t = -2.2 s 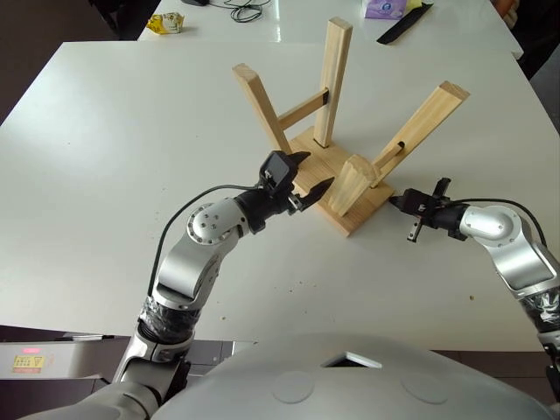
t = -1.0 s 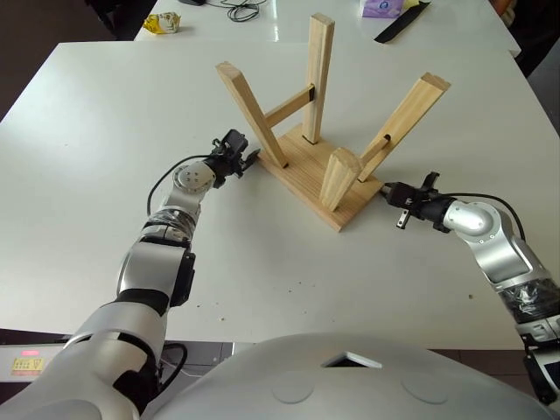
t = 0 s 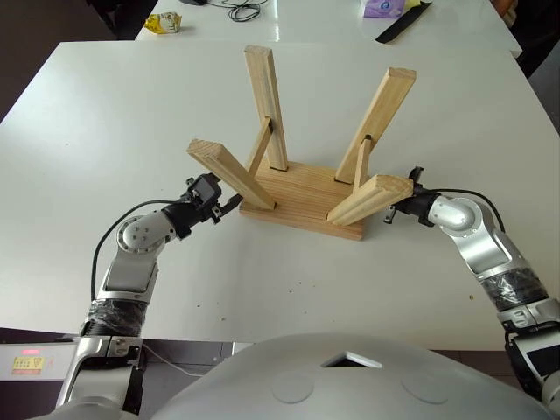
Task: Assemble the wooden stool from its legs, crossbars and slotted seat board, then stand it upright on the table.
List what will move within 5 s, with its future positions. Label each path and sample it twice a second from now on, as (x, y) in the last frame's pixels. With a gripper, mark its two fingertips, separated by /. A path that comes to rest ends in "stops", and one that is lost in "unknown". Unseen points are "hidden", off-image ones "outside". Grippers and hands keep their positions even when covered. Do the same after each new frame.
left gripper: (227, 178)/(243, 195) (231, 196)/(246, 214) (235, 214)/(248, 233) (228, 204)/(241, 222) (224, 193)/(237, 210) (228, 192)/(238, 207) (231, 191)/(240, 204) (232, 196)/(239, 208) (228, 210)/(234, 224) (224, 224)/(230, 239) (217, 217)/(224, 233)
right gripper: (370, 181)/(367, 187) (380, 190)/(377, 196) (389, 199)/(386, 206) (377, 218)/(371, 228) (366, 231)/(359, 242) (365, 230)/(361, 238) (364, 229)/(363, 234) (367, 229)/(367, 233) (374, 230)/(374, 235) (382, 232)/(382, 237) (389, 227)/(389, 233)

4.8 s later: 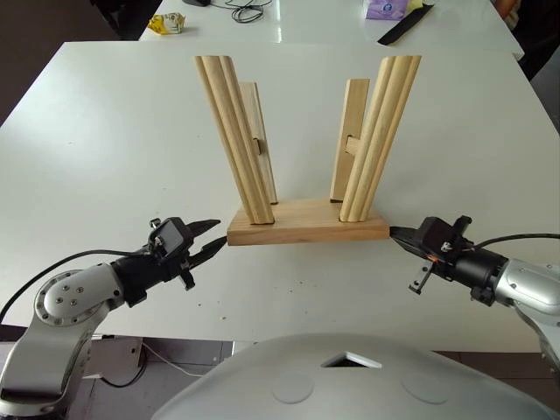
wooden stool: (308, 163) (306, 157) (304, 181) (307, 185) (308, 187) (308, 187) (304, 182) (305, 185) (309, 189) (318, 189) (322, 214)
left gripper: (220, 221)/(227, 237) (211, 211)/(218, 228) (207, 213)/(215, 229) (201, 228)/(213, 254) (220, 236)/(232, 265) (238, 234)/(251, 262) (244, 240)/(254, 257) (243, 241)/(252, 256) (242, 245)/(249, 261) (236, 248)/(244, 265) (219, 268)/(223, 289)
right gripper: (389, 228)/(389, 234) (389, 227)/(389, 233) (393, 231)/(391, 236) (400, 238)/(396, 254) (392, 233)/(382, 266) (371, 225)/(361, 274) (365, 228)/(355, 275) (363, 236)/(358, 262) (367, 249)/(361, 266) (381, 255)/(376, 273) (415, 273)/(413, 296)

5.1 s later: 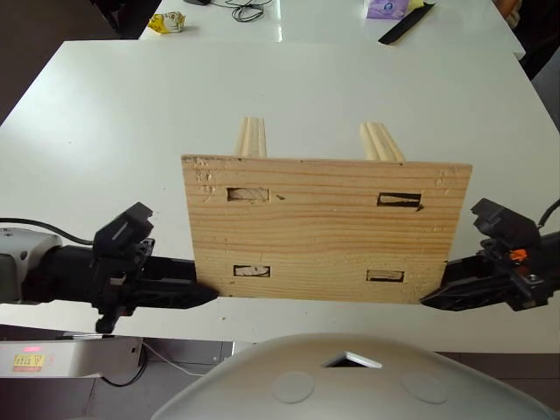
wooden stool: (323, 219) (319, 220) (317, 192) (318, 200) (318, 231) (318, 231) (318, 231) (318, 231) (318, 231) (315, 230) (313, 214)
left gripper: (215, 272)/(219, 294) (190, 284)/(191, 299) (210, 253)/(209, 252) (222, 245)/(223, 242) (227, 253)/(232, 254) (222, 259)/(226, 294) (224, 265)/(226, 327) (246, 273)/(250, 326) (254, 280)/(259, 313) (252, 284)/(255, 307) (242, 270)/(253, 297)
right gripper: (422, 276)/(420, 301) (453, 271)/(457, 291) (426, 246)/(429, 260) (411, 242)/(426, 261) (403, 246)/(437, 274) (396, 254)/(407, 298) (389, 261)/(382, 318) (382, 268)/(373, 318) (377, 277)/(366, 309) (381, 280)/(373, 303) (394, 260)/(386, 284)

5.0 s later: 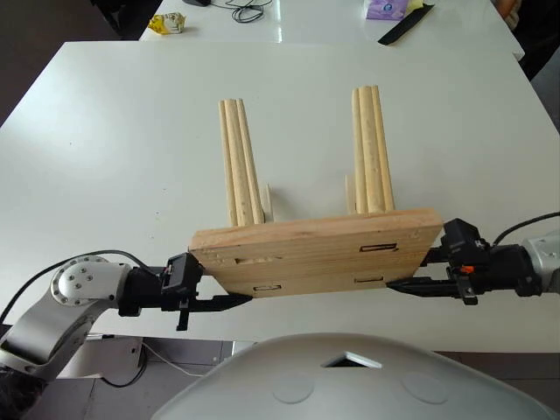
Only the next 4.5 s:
wooden stool: (313, 214) (321, 231) (329, 249) (311, 199) (311, 185) (302, 181) stops
left gripper: (242, 270)/(253, 297) (203, 275)/(204, 294) (163, 280)/(155, 291) (196, 246)/(187, 238) (206, 224)/(199, 209) (203, 221)/(195, 188) (177, 207)/(164, 175) (153, 193)/(135, 174) (184, 211)/(155, 197) (208, 193)/(182, 184)
right gripper: (394, 260)/(386, 284) (444, 271)/(446, 295) (495, 282)/(506, 306) (434, 225)/(434, 224) (419, 209)/(418, 196) (394, 214)/(415, 187) (407, 210)/(441, 177) (432, 195)/(466, 167) (421, 215)/(444, 212) (417, 189)/(439, 179)

